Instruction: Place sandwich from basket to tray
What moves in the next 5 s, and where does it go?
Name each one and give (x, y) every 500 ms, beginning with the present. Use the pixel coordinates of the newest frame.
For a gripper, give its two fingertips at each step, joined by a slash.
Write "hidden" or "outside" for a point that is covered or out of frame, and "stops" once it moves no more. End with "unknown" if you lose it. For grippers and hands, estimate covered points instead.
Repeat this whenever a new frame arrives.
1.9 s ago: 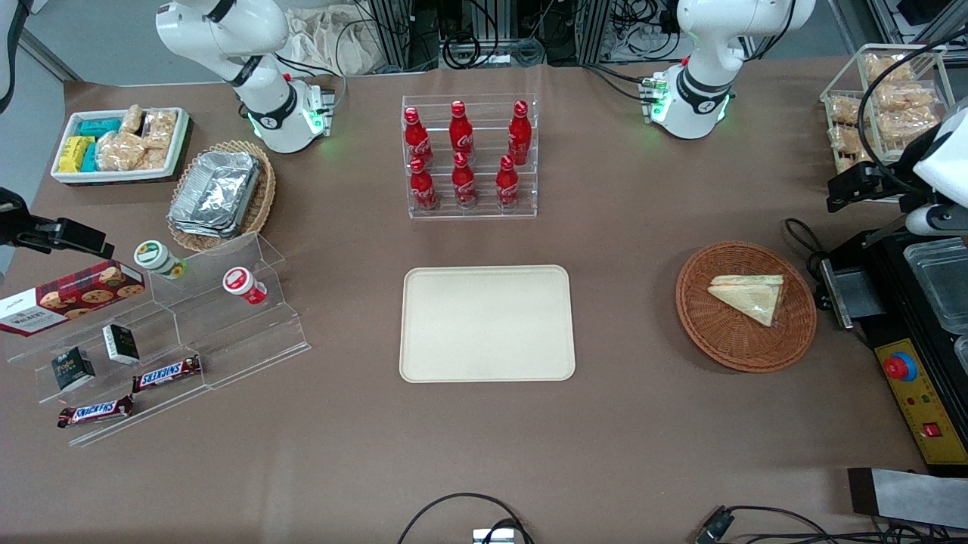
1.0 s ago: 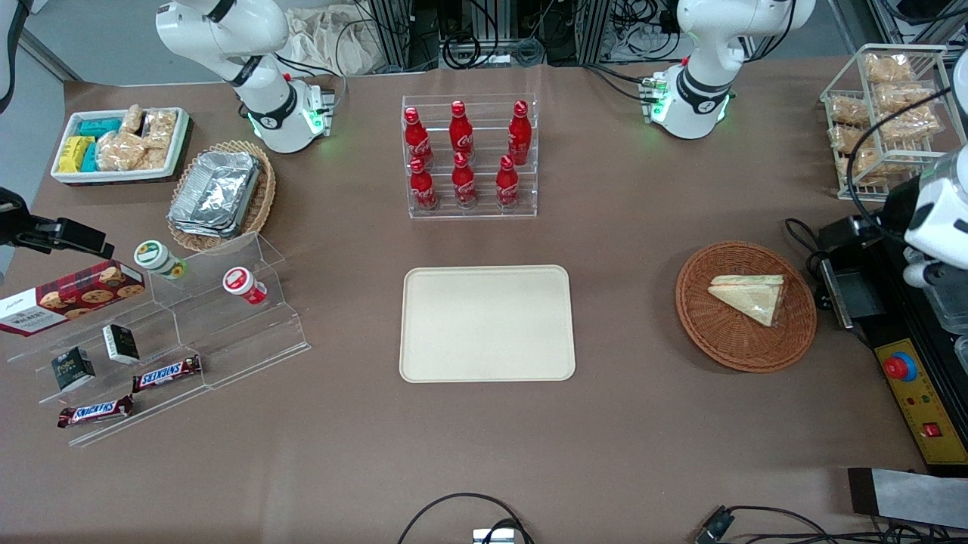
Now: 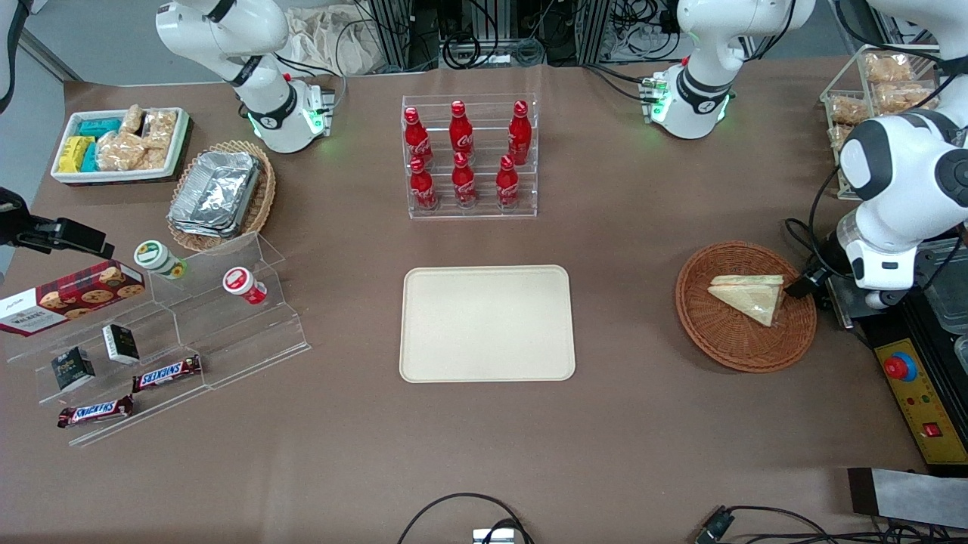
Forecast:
triangular wrapped sandwich: (752, 296) (752, 296) (752, 296) (752, 296) (752, 296) (747, 298) (746, 299) (760, 283) (751, 279) (718, 280) (678, 280)
gripper: (790, 291)/(818, 262) (783, 296)/(803, 266) (775, 302)/(791, 271) (770, 308)/(784, 276) (765, 309)/(779, 278) (757, 307)/(767, 287) (759, 302)/(763, 294) (770, 286)/(777, 280) (763, 281)/(772, 277) (727, 279)/(738, 277) (679, 277)/(691, 277)

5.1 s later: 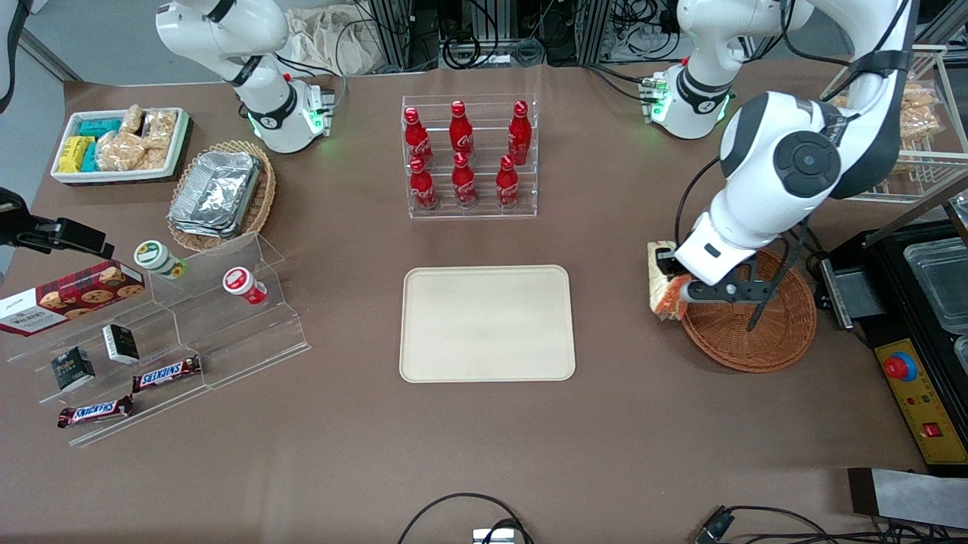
triangular wrapped sandwich: (669, 280) (625, 296) (597, 300) (569, 303) (552, 310) (542, 315) stops
gripper: (671, 278)/(682, 278) (625, 291)/(636, 291) (592, 299)/(604, 299) (561, 303)/(572, 303) (548, 310)/(558, 310) (532, 315)/(543, 315) (531, 318)/(543, 319) (524, 318)/(548, 318) (521, 322)/(555, 322) (542, 330)/(580, 326) (611, 349)/(661, 334)

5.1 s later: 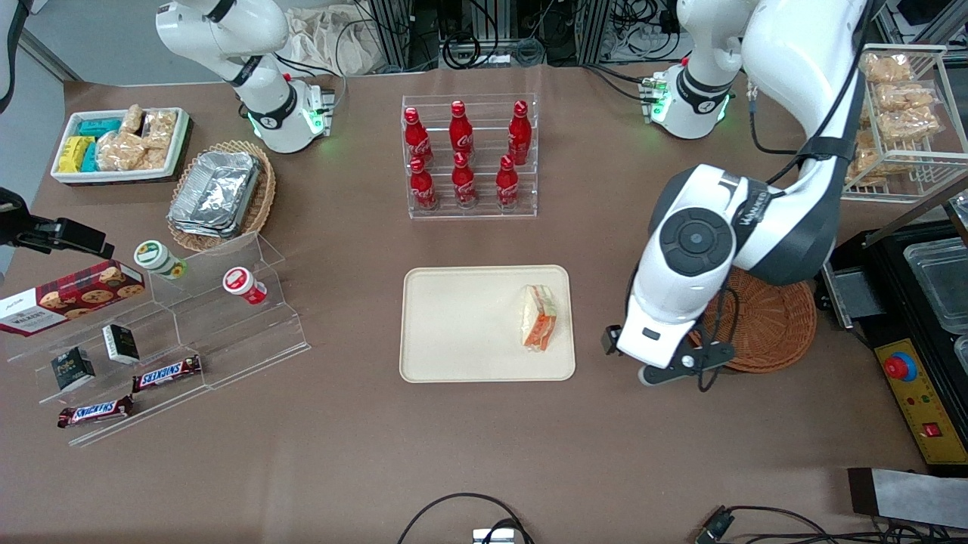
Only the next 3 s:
gripper: (622, 351)/(671, 334) (660, 349)/(711, 330) (680, 335)/(734, 318) (760, 294)/(820, 286) (796, 235)/(862, 229) (809, 208)/(877, 207) (811, 206)/(879, 205)

